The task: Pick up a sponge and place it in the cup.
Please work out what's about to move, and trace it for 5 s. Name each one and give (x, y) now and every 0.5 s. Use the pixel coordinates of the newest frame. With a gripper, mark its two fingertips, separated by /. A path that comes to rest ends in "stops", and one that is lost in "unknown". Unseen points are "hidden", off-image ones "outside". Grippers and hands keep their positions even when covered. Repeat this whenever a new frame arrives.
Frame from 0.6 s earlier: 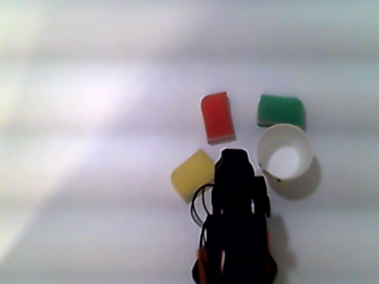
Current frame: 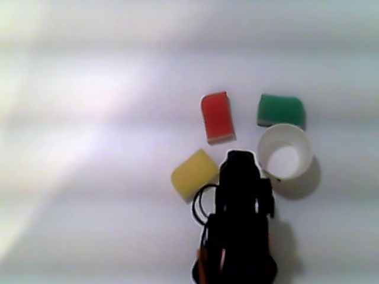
red sponge: (217, 117) hidden hidden hidden (217, 117) hidden hidden hidden hidden (250, 89) hidden
black robot gripper: (238, 159)/(243, 159) (233, 140)/(238, 140) (228, 121)/(234, 121) (219, 116)/(234, 115) (209, 114)/(235, 111) (202, 116)/(235, 111) (200, 121)/(232, 115) (204, 123)/(225, 119) (223, 109)/(236, 108) (249, 96)/(261, 98) (274, 128)/(286, 132)

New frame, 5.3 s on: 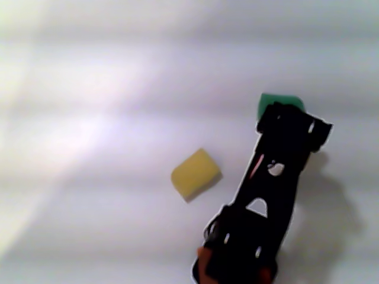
black robot gripper: (280, 137)/(296, 142) (266, 131)/(293, 140) (217, 91)/(225, 89) (213, 86)/(218, 85) (220, 107)/(225, 107) (227, 129)/(231, 129) (233, 150)/(238, 150) (233, 152)/(238, 152) stops

